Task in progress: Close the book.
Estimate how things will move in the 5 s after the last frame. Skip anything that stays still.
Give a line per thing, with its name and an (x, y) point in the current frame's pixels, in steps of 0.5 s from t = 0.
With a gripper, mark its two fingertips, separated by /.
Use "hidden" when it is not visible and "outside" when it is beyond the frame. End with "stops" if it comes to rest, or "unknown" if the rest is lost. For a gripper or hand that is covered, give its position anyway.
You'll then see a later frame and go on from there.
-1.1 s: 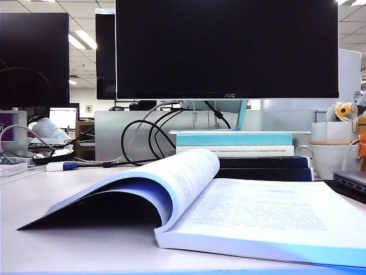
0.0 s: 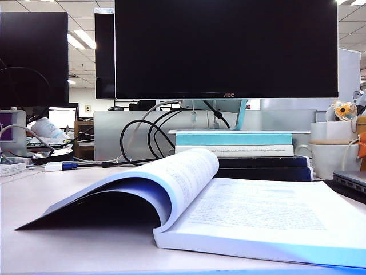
blue paperback book: (214, 209) (214, 209) (214, 209) (214, 209) (214, 209) (214, 209) (214, 208) (226, 203) (250, 203) (268, 216) (268, 216)
left gripper: outside outside outside outside (34, 133)/(36, 128) (80, 172)/(83, 166) (119, 212)/(123, 205) (148, 167)/(152, 161) (180, 109)/(184, 103) (196, 75)/(199, 68) (129, 39)/(132, 33)
right gripper: outside outside outside (351, 24)/(347, 19) (320, 34)/(316, 28) (284, 47)/(280, 42) (272, 57)/(267, 52) (272, 58)/(267, 52) (276, 63)/(271, 57) (290, 76)/(285, 71) (311, 68)/(307, 63)

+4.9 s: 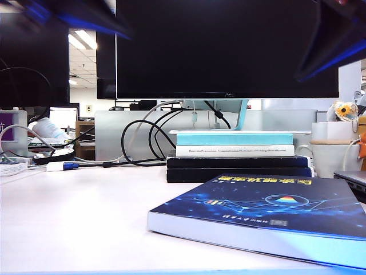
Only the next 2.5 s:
right gripper: (300, 80)/(296, 75) (343, 34)/(339, 29) outside outside outside outside

